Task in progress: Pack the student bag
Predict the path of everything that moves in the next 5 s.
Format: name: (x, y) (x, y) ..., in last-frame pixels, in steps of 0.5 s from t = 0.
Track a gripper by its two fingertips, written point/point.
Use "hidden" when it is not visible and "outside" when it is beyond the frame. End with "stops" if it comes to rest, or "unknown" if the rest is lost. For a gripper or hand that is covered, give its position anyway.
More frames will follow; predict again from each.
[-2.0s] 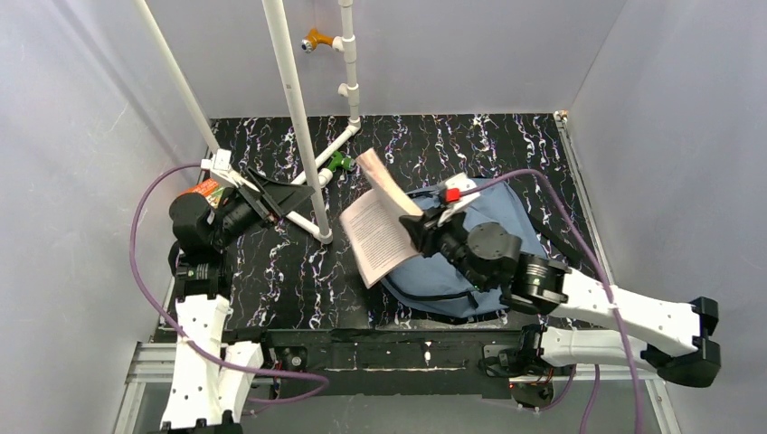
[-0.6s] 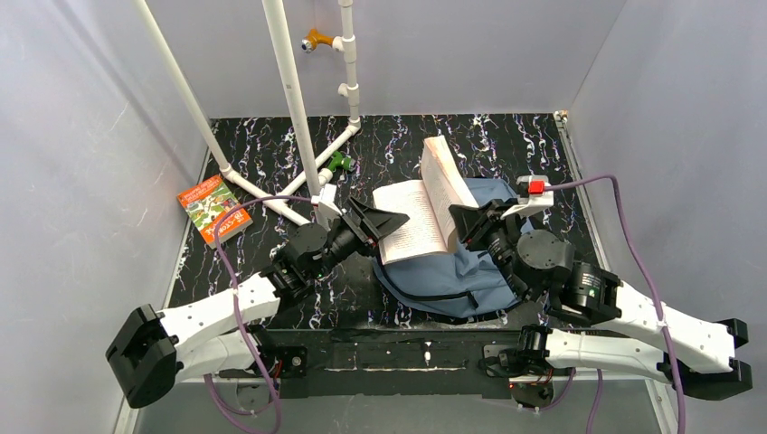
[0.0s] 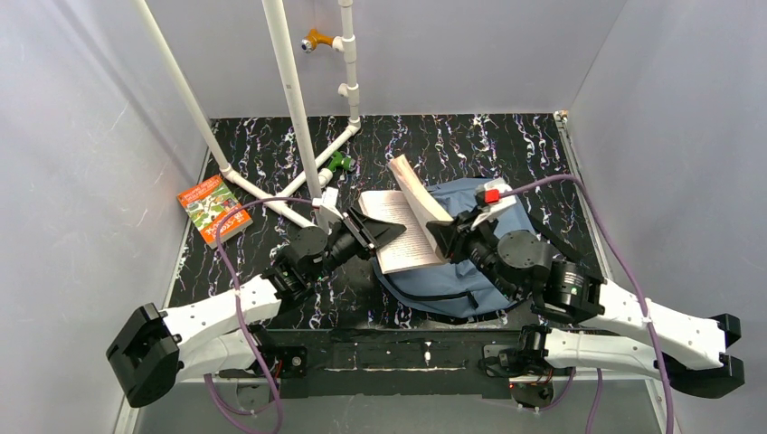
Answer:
yellow paperback book: (407, 219) (398, 251) (394, 253) (390, 254) (383, 255) (379, 263) (373, 273) (379, 296) (375, 303) (379, 300) (392, 253)
left gripper: (406, 228)/(388, 248) (400, 255)/(384, 273) (400, 255)/(383, 274) (399, 254)/(383, 275) (394, 261)/(380, 280) (383, 271)/(373, 283) (371, 277)/(361, 283) (369, 297)/(361, 297) (365, 307)/(355, 306) (364, 306)/(354, 307) (335, 244)/(321, 263)
right gripper: (427, 224)/(434, 239) (413, 256)/(419, 268) (404, 266)/(410, 277) (396, 276)/(402, 287) (383, 291)/(393, 300) (380, 280)/(395, 294) (382, 264)/(400, 275) (385, 278)/(413, 281) (397, 303)/(415, 297) (394, 300)/(410, 296) (400, 253)/(412, 252)

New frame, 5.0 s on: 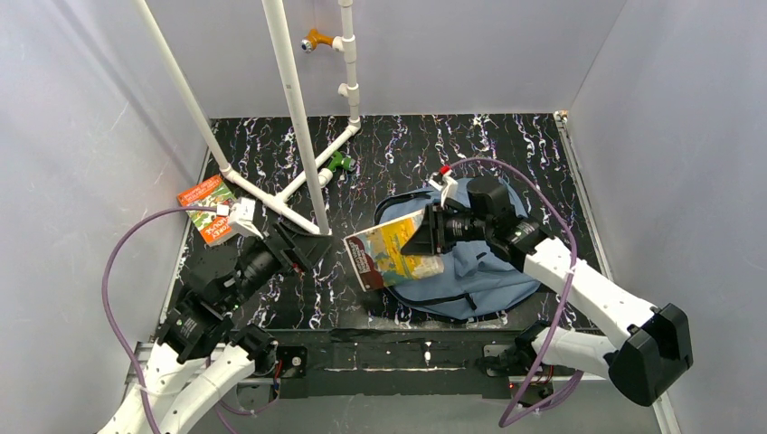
yellow paperback book: (393, 251) (369, 234) (364, 229) (365, 232) (340, 239) (294, 246) (283, 251) (297, 255) (301, 255) (304, 256) (313, 260)
left gripper: (333, 240)/(319, 260) (347, 247)/(334, 261) (355, 250)/(341, 263) (356, 247)/(341, 261) (332, 252)/(320, 267) (296, 262)/(286, 278) (287, 266)/(279, 282) (302, 265)/(293, 281) (306, 265)/(296, 281) (308, 265)/(299, 281) (315, 269)/(305, 283)
right gripper: (400, 251)/(412, 249) (381, 230)/(394, 231) (376, 223)/(390, 224) (377, 221)/(390, 223) (370, 236)/(383, 240) (351, 280)/(361, 290) (349, 295)/(357, 308) (360, 287)/(369, 301) stops

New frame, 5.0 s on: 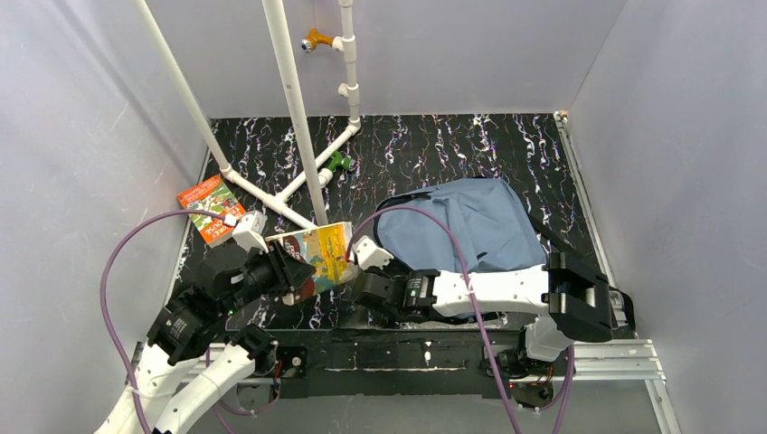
yellow paperback book: (313, 260) (352, 262) (384, 255) (399, 263) (398, 249) (404, 249) (426, 266) (437, 266) (437, 266) hidden hidden
blue backpack: (460, 249) (455, 252) (442, 259) stops
left gripper: (315, 269)/(304, 283) (347, 268)/(336, 279) (376, 258)/(363, 268) (393, 266)/(379, 276) (397, 249)/(383, 260) (407, 252)/(393, 263) (423, 270)/(411, 279) (431, 266)/(421, 279) stops
right gripper: (356, 290)/(366, 305) (399, 269)/(406, 280) (426, 249)/(433, 256) stops

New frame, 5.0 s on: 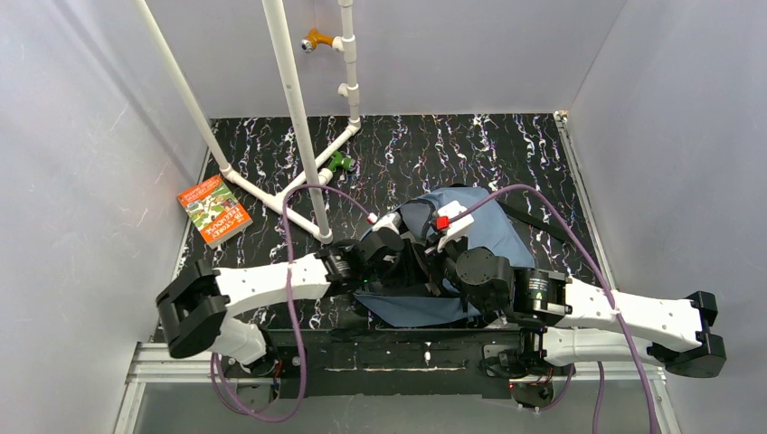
orange paperback book: (215, 211) (215, 211) (215, 211) (215, 211) (215, 211) (217, 208) (220, 205) (223, 202) (224, 201) (227, 206) (248, 239)
left gripper: (434, 263)/(424, 279) (344, 272)/(334, 289) (293, 254)/(284, 270) (254, 227)/(245, 242) (215, 200)/(206, 215) (216, 204)/(206, 217) (222, 212)/(212, 224) (228, 218)/(217, 229) (226, 212)/(217, 225) (229, 220)/(219, 230) (249, 232)/(238, 247)
right gripper: (430, 248)/(437, 255) (394, 276)/(404, 290) (382, 281)/(392, 301) (377, 279)/(388, 304) (372, 276)/(384, 307) (367, 275)/(380, 305) (362, 273)/(377, 304) (358, 273)/(373, 303) (355, 277)/(369, 308) (355, 278)/(369, 308) (347, 291)/(362, 310)

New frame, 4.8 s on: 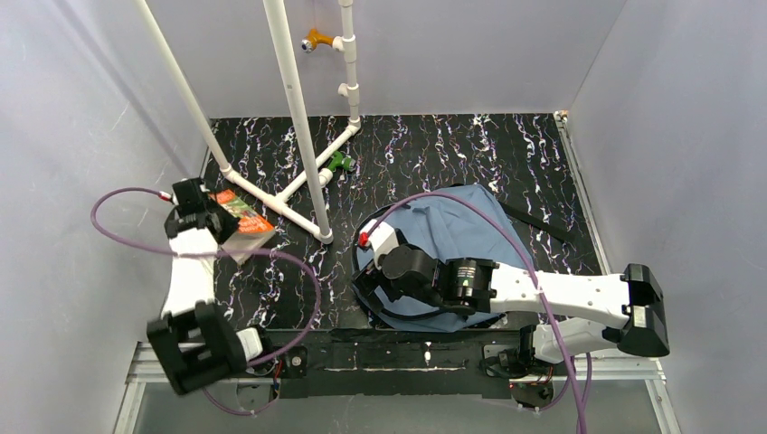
orange paperback book: (237, 224) (259, 255) (274, 267) (280, 270) (289, 281) (337, 264) (389, 231) (409, 211) (406, 208) (396, 228) (395, 237)
left gripper: (240, 222)/(229, 236) (259, 244)/(247, 258) (274, 256)/(259, 270) (277, 258)/(263, 272) (283, 244)/(267, 260) (294, 229)/(275, 248) (334, 234)/(315, 255) (388, 243)/(370, 265) (387, 233)/(369, 258) (383, 242)/(370, 263) (380, 247)/(370, 264)
right gripper: (354, 282)/(368, 307) (340, 301)/(355, 314) (310, 301)/(324, 312) (285, 283)/(296, 297) (286, 267)/(296, 282) (343, 250)/(351, 262) (403, 228)/(410, 241) (422, 214)/(428, 230) (419, 212)/(427, 228) (379, 240)/(397, 264) (400, 213)/(420, 232)

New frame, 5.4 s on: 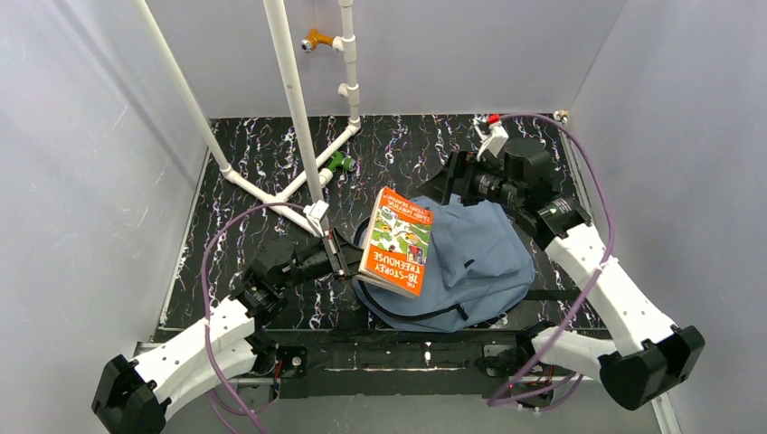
orange paperback book: (395, 242) (396, 239) (397, 233) (397, 218) (392, 202) (383, 199) (382, 195) (377, 200) (372, 209) (371, 221) (323, 242)
left gripper: (378, 251)/(369, 265) (373, 246)/(366, 260) (369, 242)/(364, 255) (360, 236)/(351, 251) (350, 231)/(332, 250) (352, 226)/(339, 245) (350, 231)/(347, 245) (350, 230)/(347, 242) (353, 222)/(341, 238) (354, 232)/(341, 246) (313, 253)/(302, 270)
right gripper: (421, 188)/(441, 203) (420, 203)/(436, 214) (419, 212)/(432, 221) (418, 205)/(433, 216) (417, 194)/(432, 209) (409, 192)/(423, 209) (409, 188)/(423, 206) (404, 191)/(420, 209) (399, 199)/(415, 216) (396, 210)/(412, 224) (392, 236)/(406, 252)

